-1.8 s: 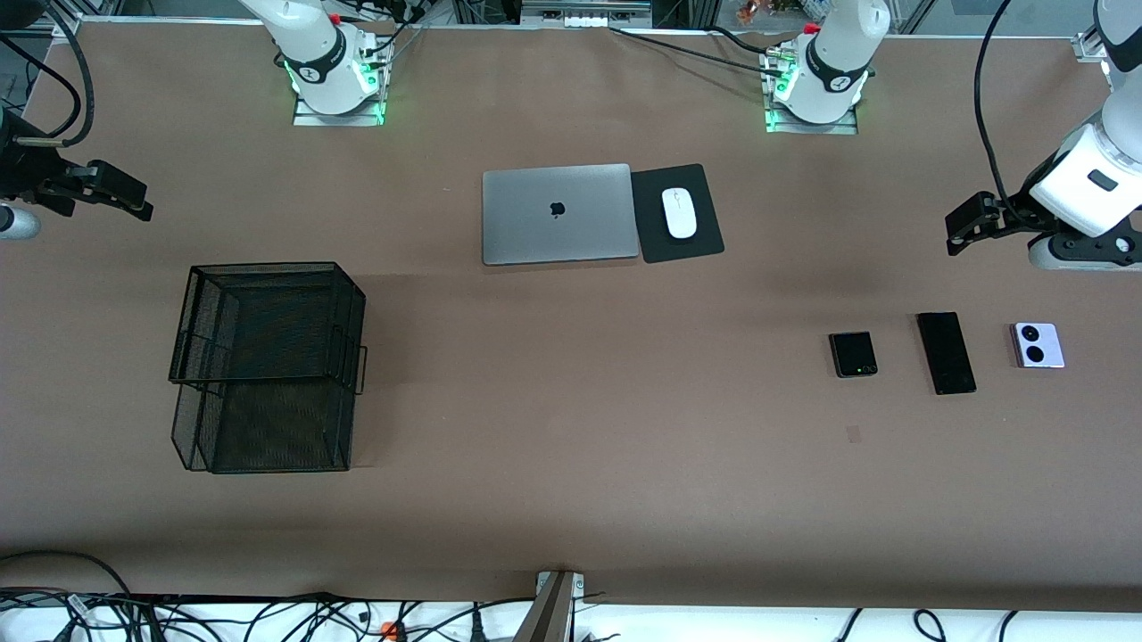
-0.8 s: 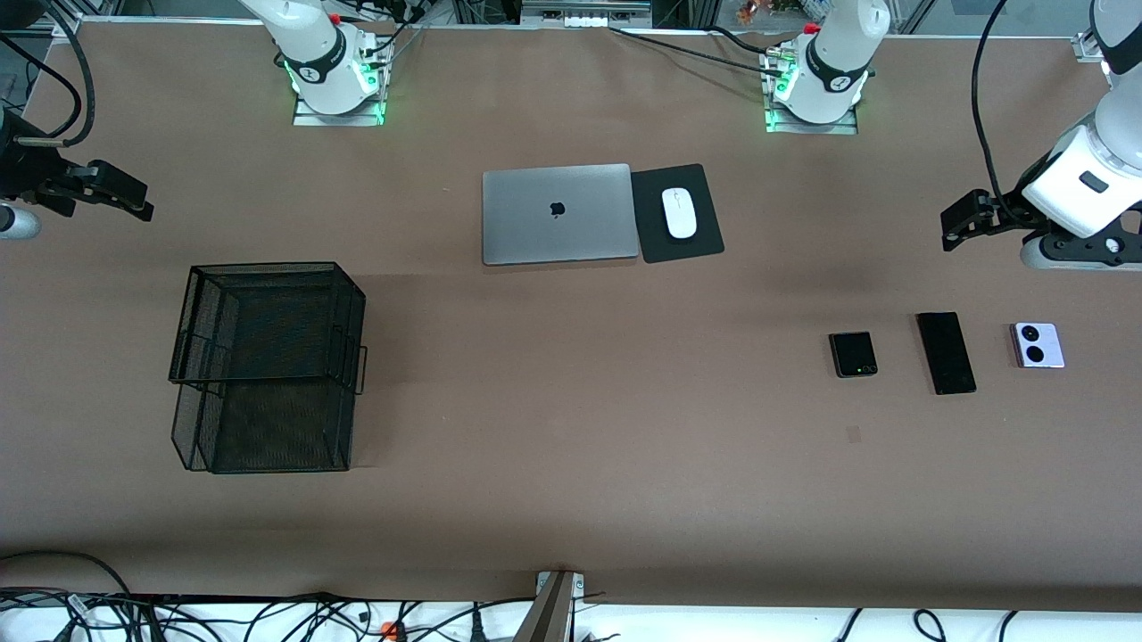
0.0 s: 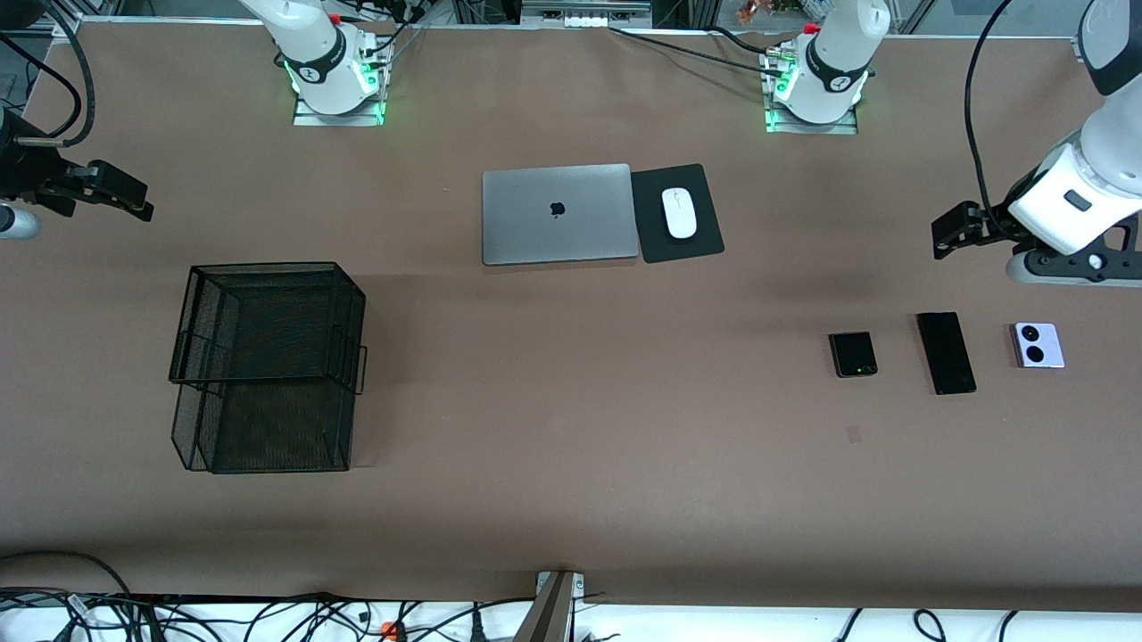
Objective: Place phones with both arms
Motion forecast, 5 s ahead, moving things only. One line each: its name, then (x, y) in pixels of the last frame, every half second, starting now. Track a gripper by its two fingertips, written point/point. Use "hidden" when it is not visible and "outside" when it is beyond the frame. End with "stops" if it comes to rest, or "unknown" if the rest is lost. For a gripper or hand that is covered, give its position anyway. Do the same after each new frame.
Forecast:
small square black phone: (853, 353) (853, 353) (853, 353) (853, 353) (853, 353) (853, 353) (859, 354) (869, 355) (752, 339) hidden hidden
robot's left gripper: (938, 252)/(1010, 255) (904, 294)/(969, 298) (865, 347)/(923, 350) (841, 350)/(891, 351) (837, 351)/(883, 351) (829, 352)/(874, 352) (832, 353)/(870, 352) (846, 350)/(887, 351) (757, 335)/(802, 341) (602, 327)/(643, 331) (534, 326)/(572, 329)

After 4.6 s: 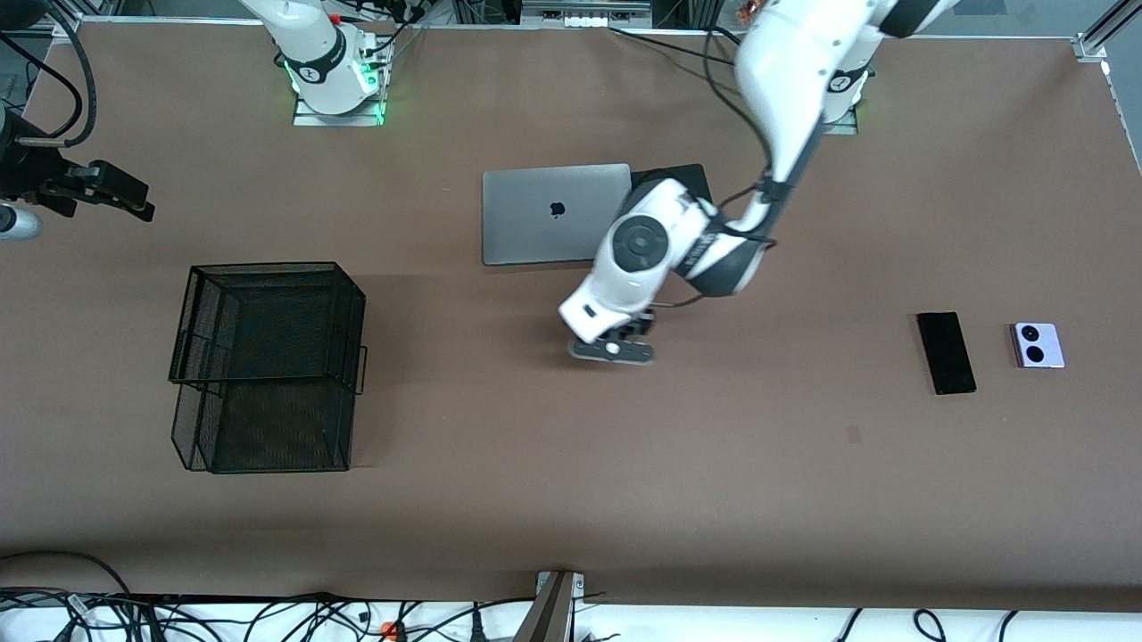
robot's left gripper: (579, 326)/(619, 331) (532, 327)/(569, 330) (523, 335)/(569, 339) (623, 343)/(677, 343) (800, 355)/(859, 355) (895, 363)/(956, 362) (935, 373)/(990, 374) (934, 360)/(983, 360) (931, 353)/(978, 353) stops
robot's right gripper: (77, 211)/(148, 216) (77, 211)/(148, 216) (77, 211)/(148, 216) (77, 212)/(149, 216) (103, 227)/(174, 228) (280, 267)/(345, 265) (484, 295)/(542, 297) (525, 309)/(577, 317) (528, 331)/(575, 337) stops

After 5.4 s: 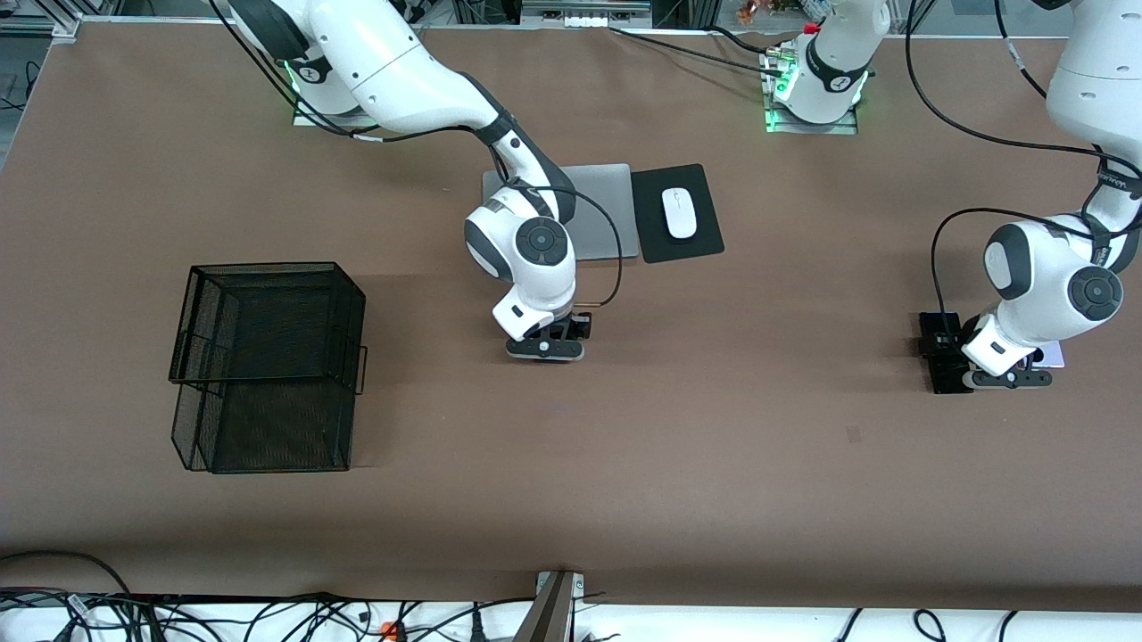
small square black phone: (550, 337) (545, 334) hidden hidden (211, 317) (212, 319) (213, 321) (214, 323) (214, 323) hidden hidden
long black smartphone: (946, 351) (946, 351) (952, 352) (925, 350) (846, 340) (747, 332) (648, 324) (549, 316) (544, 325) stops
robot's left gripper: (924, 354)/(964, 353) (925, 354)/(963, 354) (925, 357)/(964, 359) (919, 346)/(963, 351) (821, 336)/(866, 347) (645, 326)/(688, 331) (548, 324)/(585, 328) (523, 313)/(559, 317) (528, 334)/(573, 337) (628, 343)/(681, 338) (774, 348)/(832, 343)
robot's right gripper: (532, 340)/(569, 342) (515, 334)/(557, 339) (433, 303)/(483, 306) (268, 307)/(321, 305) (187, 317)/(234, 311) (193, 315)/(235, 312) (187, 321)/(235, 318) (173, 332)/(226, 328) (148, 325)/(206, 322) (165, 315)/(226, 314) (321, 318)/(382, 315)

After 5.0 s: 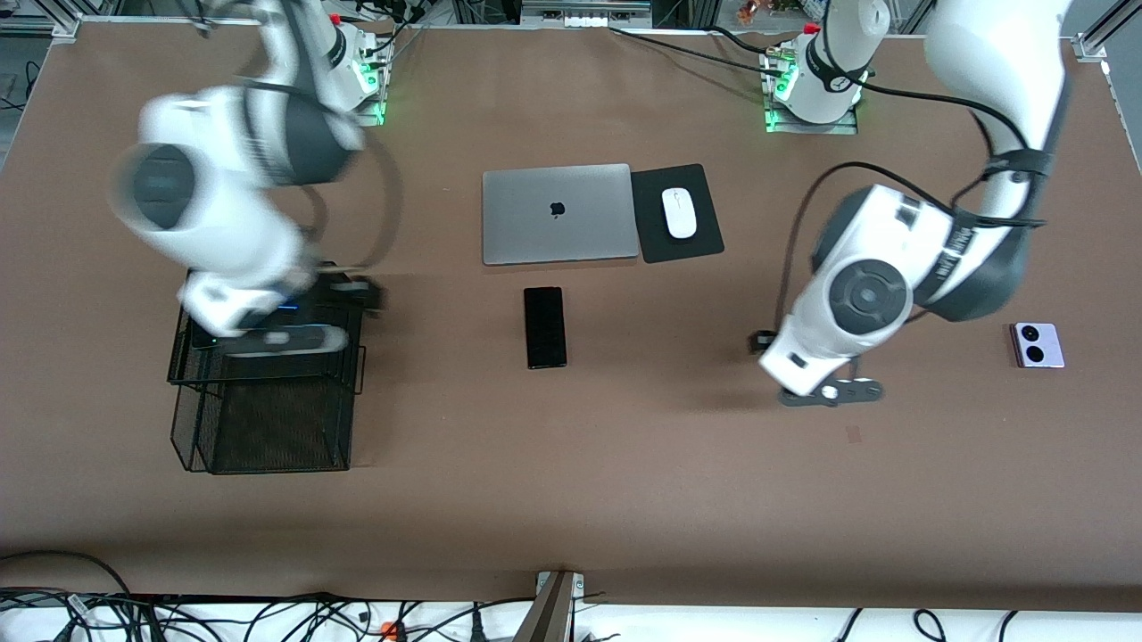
long black smartphone: (544, 326) (544, 326) (544, 326) (544, 326) (544, 326) (535, 324) (512, 317) (490, 311) (367, 312) (301, 309) (288, 310)
lilac flip phone: (1039, 344) (1039, 344) (1039, 344) (1039, 344) (1039, 344) (1039, 344) (1039, 345) (1039, 346) (1054, 343) (1068, 329) (1017, 322)
robot's left gripper: (768, 348)/(827, 343) (883, 355)/(944, 354) (988, 366)/(1048, 370) (1024, 342)/(1077, 346) (1011, 344)/(1059, 346) (1015, 343)/(1063, 345) (1011, 344)/(1057, 346) (1013, 347)/(1053, 349) (1024, 345)/(1067, 349) (1045, 329)/(1098, 338) (996, 311)/(1056, 327)
robot's right gripper: (312, 316)/(373, 314) (502, 310)/(555, 307) (524, 320)/(573, 315) (525, 329)/(571, 323) (524, 331)/(569, 326) (524, 334)/(567, 329) (528, 337)/(565, 333) (497, 316)/(542, 314) (346, 311)/(395, 310) (268, 309)/(313, 309) (268, 310)/(311, 311)

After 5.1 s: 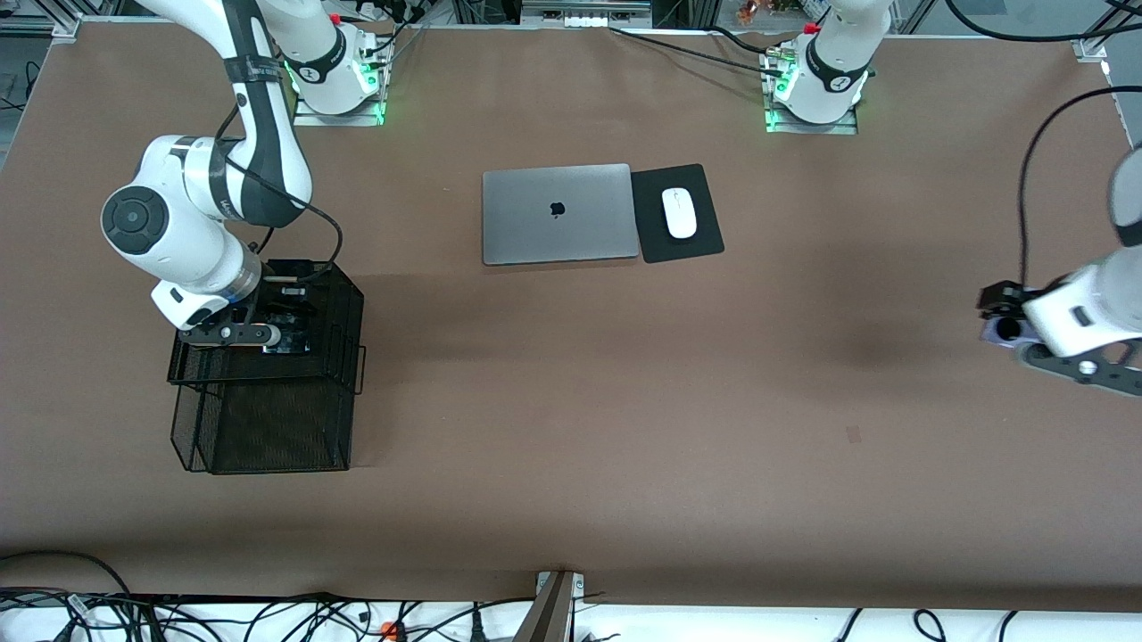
lilac flip phone: (1010, 321) (873, 319) (783, 337) (599, 317) hidden (534, 307) stops
robot's left gripper: (985, 311)/(1045, 328) (854, 310)/(906, 327) (761, 328)/(805, 344) (585, 307)/(628, 318) (521, 304)/(559, 309) (510, 301)/(552, 306) (561, 317)/(612, 318) (737, 317)/(801, 326) (880, 279)/(954, 287) (967, 226)/(1044, 226) (953, 233)/(1026, 236)
robot's right gripper: (267, 310)/(309, 311) (259, 312)/(310, 315) (244, 316)/(298, 318) (221, 299)/(281, 301) (211, 294)/(273, 298) (212, 295)/(273, 299) (213, 295)/(275, 300) (291, 315)/(348, 326) (447, 321)/(498, 335) (520, 315)/(568, 329) (515, 311)/(558, 326)

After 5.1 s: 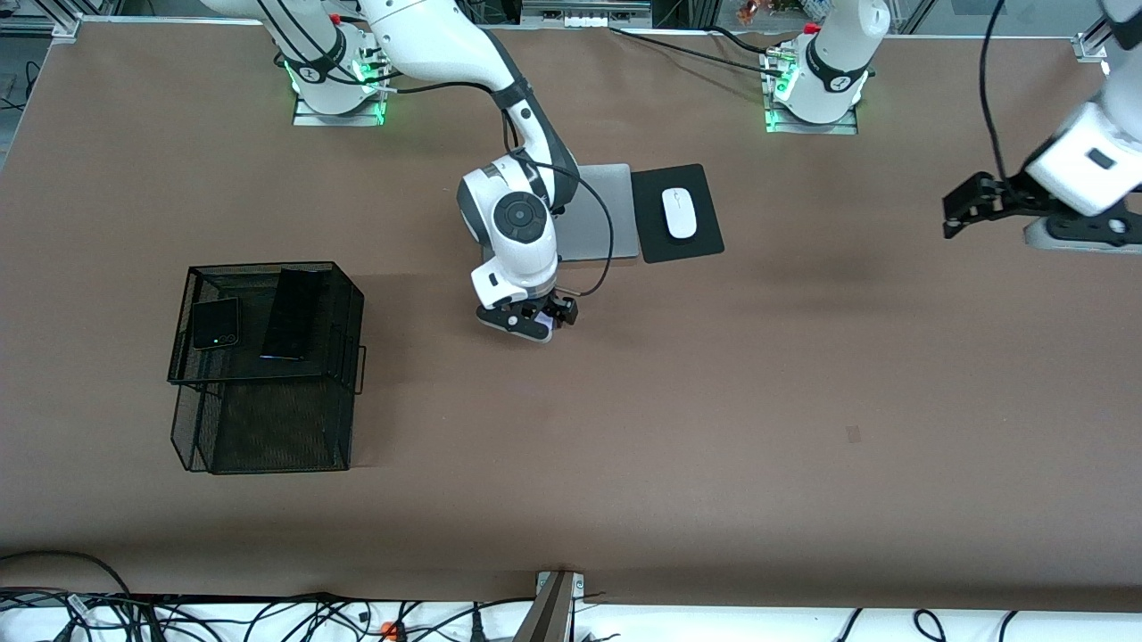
lilac flip phone: (534, 307) (534, 307) (534, 307) (534, 307) (532, 307) (473, 303) (299, 339) (226, 401) (252, 430) (268, 435) (268, 433)
robot's right gripper: (515, 310)/(558, 324) (512, 307)/(554, 322) (510, 309)/(551, 323) (513, 311)/(550, 323) (510, 313)/(549, 326) (449, 304)/(495, 316) (266, 350)/(319, 350) (197, 418)/(250, 413) (228, 442)/(275, 438) (232, 444)/(284, 440) (206, 433)/(260, 429)

